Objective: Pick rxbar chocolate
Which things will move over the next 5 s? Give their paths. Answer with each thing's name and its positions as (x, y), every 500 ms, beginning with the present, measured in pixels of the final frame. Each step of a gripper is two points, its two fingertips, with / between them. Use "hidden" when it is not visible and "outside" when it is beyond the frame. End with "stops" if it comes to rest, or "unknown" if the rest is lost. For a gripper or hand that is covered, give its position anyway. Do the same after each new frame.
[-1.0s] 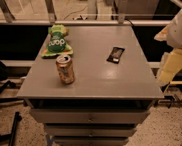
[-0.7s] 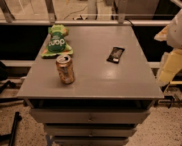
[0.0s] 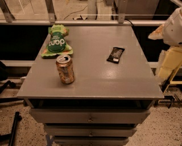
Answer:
robot gripper: (148, 37)/(158, 82) (135, 39)/(152, 75) (133, 39)/(150, 74) (125, 39)/(146, 71) (117, 40)/(142, 68) (111, 42)/(139, 66) (109, 43)/(136, 66) (108, 43)/(134, 64) (107, 44)/(133, 64) (106, 46)/(132, 64) (108, 50)/(132, 64)

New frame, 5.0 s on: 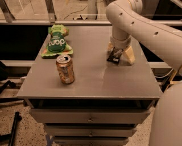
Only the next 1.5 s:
black chocolate RXBAR: (116, 55) (119, 58) (120, 56) (122, 52)
robot gripper: (108, 50)/(132, 64) (114, 52)/(127, 60) (118, 50)/(127, 57) (120, 46)/(130, 53)

